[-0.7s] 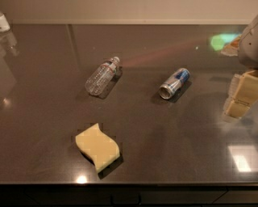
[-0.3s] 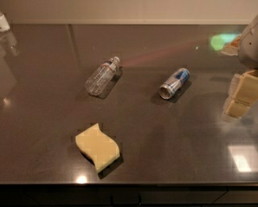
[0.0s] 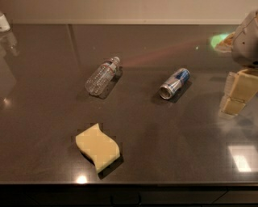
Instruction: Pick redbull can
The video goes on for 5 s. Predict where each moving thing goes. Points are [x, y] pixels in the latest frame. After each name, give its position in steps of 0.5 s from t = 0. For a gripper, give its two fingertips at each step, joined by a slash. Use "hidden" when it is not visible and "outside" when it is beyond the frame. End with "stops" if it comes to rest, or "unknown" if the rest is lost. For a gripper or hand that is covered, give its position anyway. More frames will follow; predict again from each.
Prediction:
blue and silver Red Bull can: [175, 83] [175, 83] [175, 83] [175, 83] [175, 83] [175, 83] [175, 83] [175, 83] [173, 81] [172, 75] [170, 63]
robot gripper: [215, 50]/[225, 117] [195, 48]/[213, 110] [181, 49]/[206, 104] [173, 53]/[202, 101] [166, 57]/[199, 99] [161, 60]/[196, 97] [158, 62]/[193, 96] [162, 73]/[184, 93] [165, 75]/[180, 88] [165, 70]/[178, 81] [163, 58]/[177, 69]

